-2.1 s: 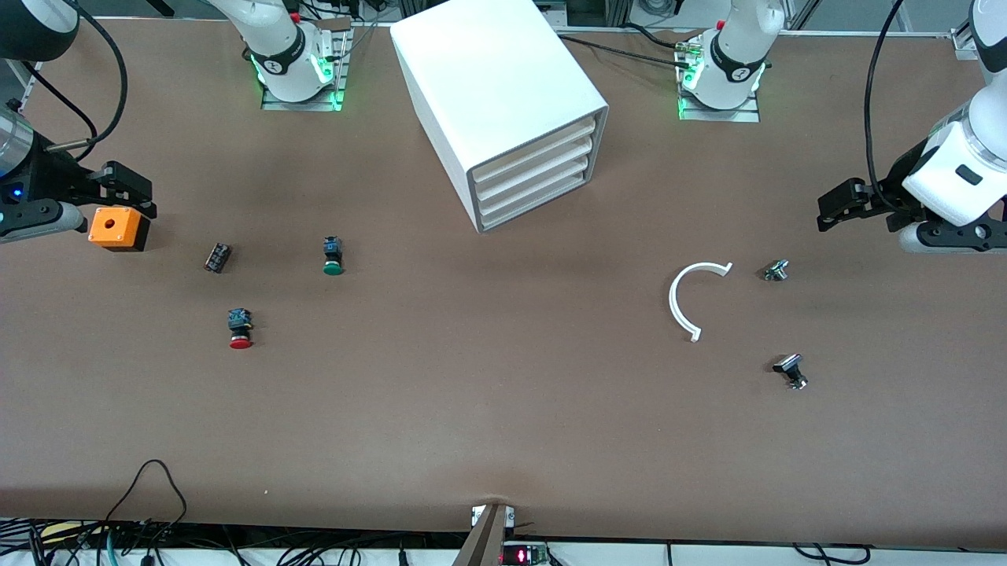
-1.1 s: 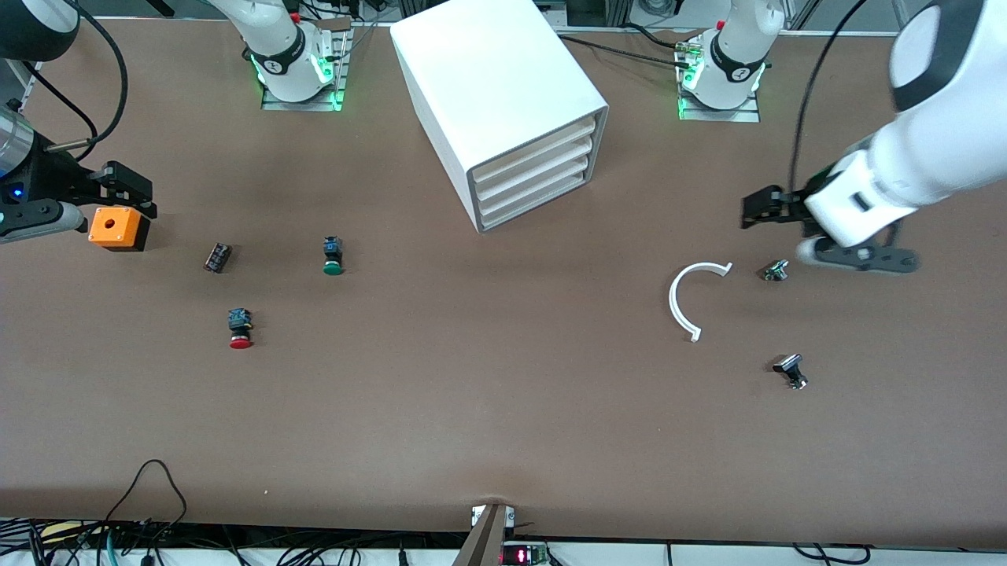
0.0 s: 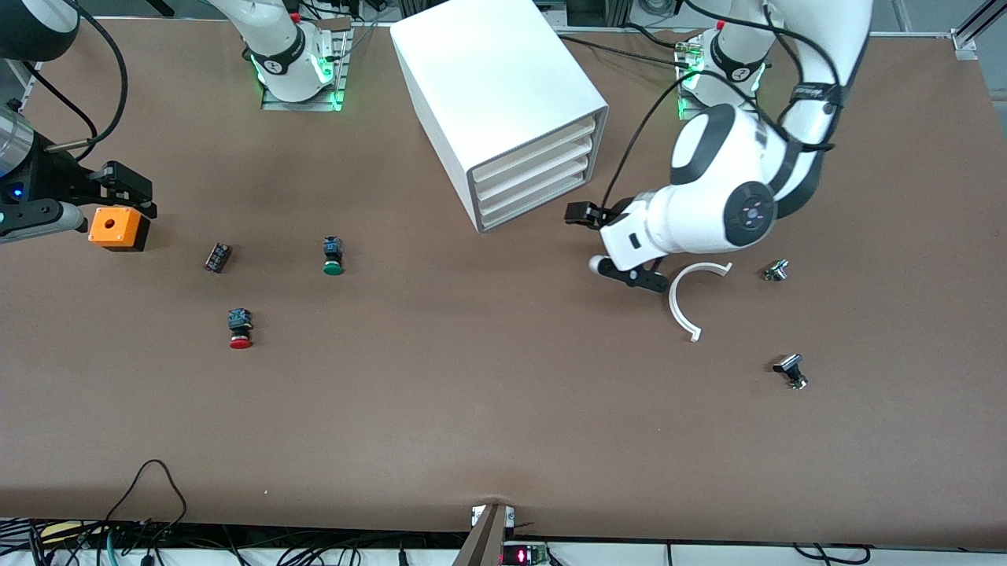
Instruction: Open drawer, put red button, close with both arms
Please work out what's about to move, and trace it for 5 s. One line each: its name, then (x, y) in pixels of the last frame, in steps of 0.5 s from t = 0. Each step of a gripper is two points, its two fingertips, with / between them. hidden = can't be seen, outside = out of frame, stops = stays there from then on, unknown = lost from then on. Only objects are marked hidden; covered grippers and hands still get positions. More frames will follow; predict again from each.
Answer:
white drawer: (510, 123) (510, 123) (510, 123) (510, 123) (510, 123) (510, 123) (510, 123) (512, 127) (521, 142) (531, 158) (541, 175)
robot's left gripper: (567, 219)/(608, 233) (545, 208)/(584, 219) (535, 201)/(572, 211) (525, 186)/(562, 197) (519, 179)/(555, 190) (514, 174)/(550, 186) (512, 173)/(536, 181) (516, 177)/(531, 182) (526, 192)/(539, 197) (536, 206)/(549, 210) (546, 221)/(560, 224)
robot's right gripper: (88, 226)/(151, 213) (88, 226)/(151, 213) (89, 226)/(152, 213) (89, 226)/(153, 213) (89, 226)/(153, 213) (89, 226)/(153, 213) (89, 226)/(152, 213) (88, 226)/(152, 213) (102, 233)/(163, 221) (135, 242)/(191, 228) (167, 290)/(218, 275)

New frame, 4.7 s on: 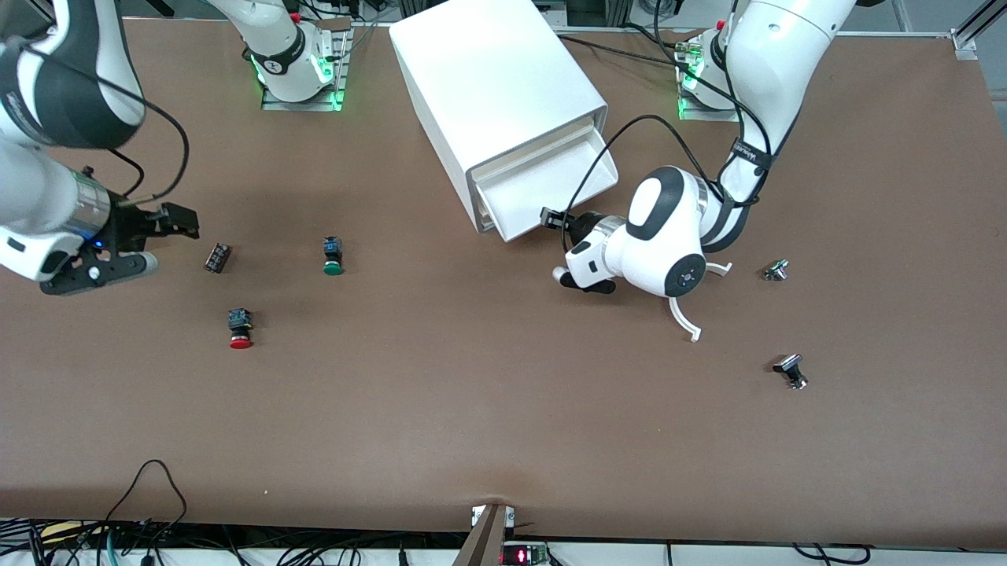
red push button: (241, 327) (241, 327) (241, 327) (241, 327) (242, 328) (245, 325) (312, 298) (401, 264) (485, 233) (543, 210) (544, 209)
white drawer: (535, 165) (546, 182) (552, 193) stops
robot's left gripper: (541, 214)/(555, 217) (551, 227)/(564, 230) (559, 239)/(572, 241) (567, 260)/(596, 259) (580, 277)/(619, 273) (635, 299)/(677, 293) (680, 314)/(724, 305) (689, 315)/(735, 307) stops
robot's right gripper: (138, 249)/(194, 236) (190, 320)/(237, 304) (203, 340)/(245, 325) (216, 331)/(252, 318) (229, 326)/(247, 319) (236, 322)/(254, 316) (288, 295)/(308, 291) (408, 251)/(428, 252) (515, 217)/(535, 219) (539, 202)/(557, 206) (534, 206)/(560, 213)

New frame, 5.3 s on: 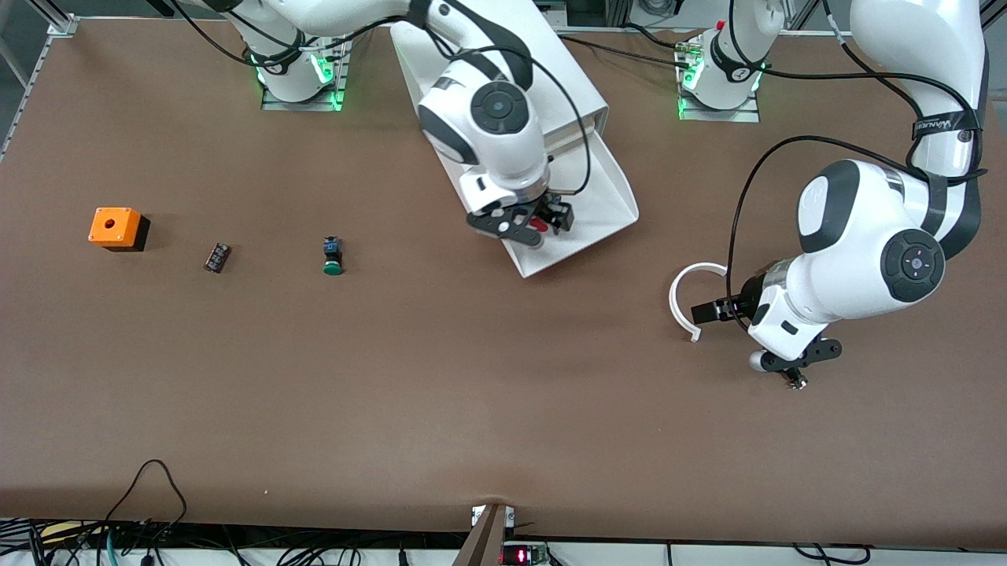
red push button: (544, 209) (544, 209) (544, 209) (544, 209) (544, 209) (544, 209) (535, 196) (522, 178) (513, 159) hidden hidden
white drawer: (555, 200) (555, 200) (555, 200) (555, 200) (555, 200) (555, 200) (546, 187) (533, 167) (521, 144) (513, 129) (513, 129)
robot's left gripper: (694, 317)/(740, 308) (698, 317)/(745, 307) (670, 308)/(715, 295) (618, 300)/(661, 282) (586, 289)/(625, 270) (566, 274)/(604, 254) (552, 262)/(589, 241) (532, 239)/(569, 219) (520, 218)/(556, 198) (512, 208)/(548, 188) (523, 224)/(558, 201)
robot's right gripper: (510, 220)/(551, 233) (388, 262)/(439, 276) (220, 267)/(274, 263) (92, 229)/(151, 210) (95, 214)/(153, 193) (82, 214)/(142, 193) (70, 216)/(133, 195) stops

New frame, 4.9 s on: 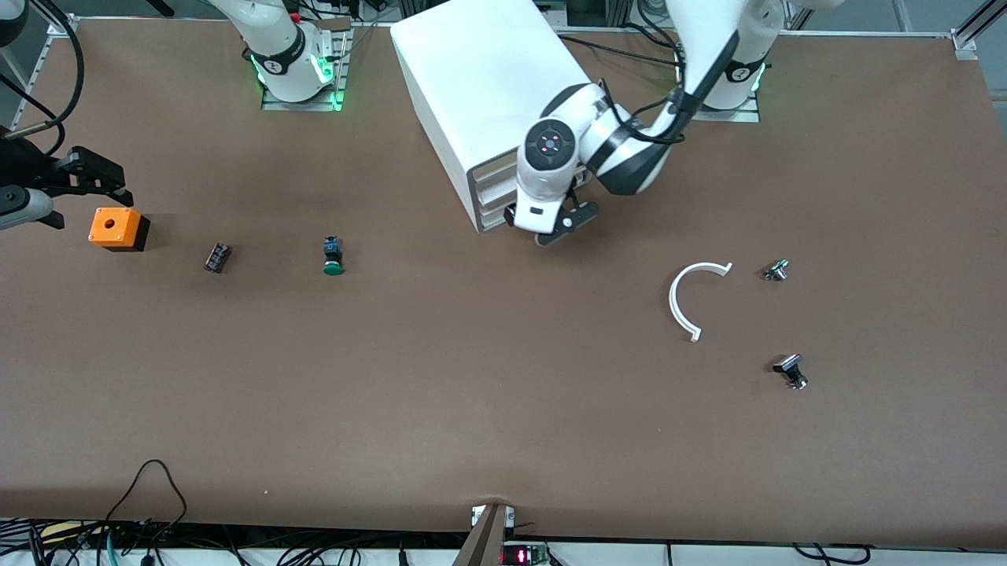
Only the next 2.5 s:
robot's left gripper: (519, 219)/(555, 197) (575, 264)/(610, 235) (638, 282)/(673, 251) (706, 275)/(749, 246) (756, 267)/(809, 247) (827, 234)/(889, 234)

